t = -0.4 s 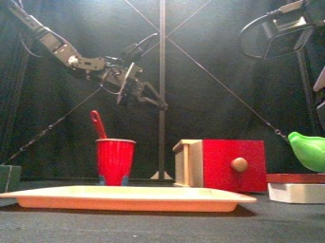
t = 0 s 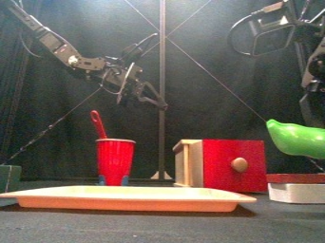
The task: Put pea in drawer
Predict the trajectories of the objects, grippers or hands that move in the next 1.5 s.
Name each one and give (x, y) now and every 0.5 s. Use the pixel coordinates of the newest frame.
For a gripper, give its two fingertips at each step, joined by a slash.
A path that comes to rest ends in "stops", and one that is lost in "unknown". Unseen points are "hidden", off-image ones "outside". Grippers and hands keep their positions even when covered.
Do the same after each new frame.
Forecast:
green toy pea pod: (307, 140) (254, 108) (244, 112) (234, 116)
left gripper: (167, 109)/(166, 106) (167, 109)/(166, 106) (165, 98)/(164, 97) (163, 88)/(162, 88)
right gripper: (323, 144)/(319, 138) (261, 113)/(259, 108) (249, 118)/(249, 112) (237, 122)/(238, 116)

